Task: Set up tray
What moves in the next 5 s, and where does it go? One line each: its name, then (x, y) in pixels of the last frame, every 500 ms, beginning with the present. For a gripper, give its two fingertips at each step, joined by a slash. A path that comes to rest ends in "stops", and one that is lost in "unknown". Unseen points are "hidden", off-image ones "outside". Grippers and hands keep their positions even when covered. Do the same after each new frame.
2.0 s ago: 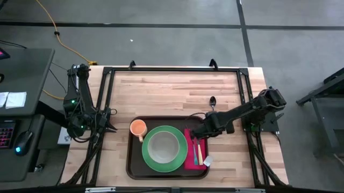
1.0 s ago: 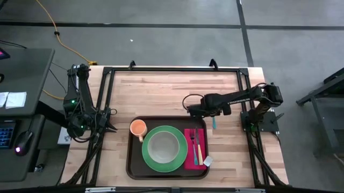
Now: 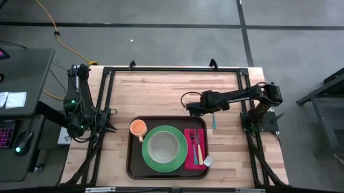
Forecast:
spoon with light blue handle: (213, 112) (213, 112) (214, 112) (215, 112) (216, 112) (216, 112) (215, 112) (215, 112) (215, 110) (212, 120) (205, 131)
robot's right gripper: (209, 107)/(213, 106) (210, 109)/(214, 108) (208, 112)/(212, 111) (205, 110)/(209, 110) (211, 107)/(215, 107) (214, 110)/(218, 110) (213, 112)/(216, 112) (214, 111)/(214, 111) (214, 108)/(214, 108) (211, 118)/(211, 118) (203, 128)/(203, 128)

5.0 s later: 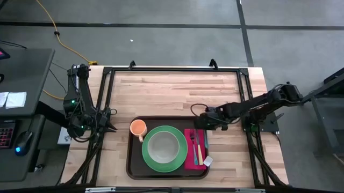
spoon with light blue handle: (205, 131) (197, 139) (195, 142) (192, 145) (191, 147) (191, 147) stops
robot's right gripper: (203, 128)/(203, 128) (195, 136)/(195, 136) (189, 141)/(189, 141) (189, 144)/(189, 144) (188, 144)/(188, 144) (189, 145)/(189, 145) (187, 144)/(187, 144) (188, 145)/(188, 145) (188, 146)/(188, 146) stops

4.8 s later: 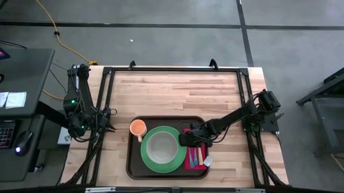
robot's left gripper: (117, 130)/(115, 133) (117, 130)/(115, 133) (117, 128)/(116, 131) (116, 123)/(115, 126) (115, 111)/(114, 114) (113, 97)/(113, 100) (113, 87)/(113, 90) (115, 93)/(115, 96) (117, 101)/(117, 105) (119, 113)/(118, 116) (120, 123)/(119, 126)
robot's right gripper: (187, 147)/(189, 147) (187, 150)/(189, 150) (192, 138)/(193, 138) (200, 114)/(202, 114) (212, 102)/(213, 101) (225, 92)/(226, 91) (234, 87)/(235, 86) (234, 93)/(235, 92) (231, 98)/(231, 97) (227, 101)/(227, 100) (226, 100)/(226, 100)

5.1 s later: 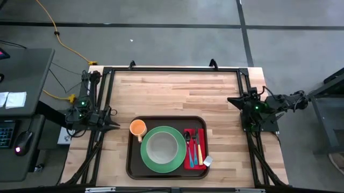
robot's left gripper: (120, 126)/(119, 129) (123, 127)/(123, 130) (130, 123)/(130, 127) (132, 118)/(131, 121) (133, 116)/(132, 119) (133, 116)/(133, 119) stops
robot's right gripper: (226, 100)/(226, 99) (226, 104)/(226, 104) (226, 105)/(226, 105) (226, 107)/(226, 107) (219, 114)/(219, 114) (217, 118)/(217, 118) stops

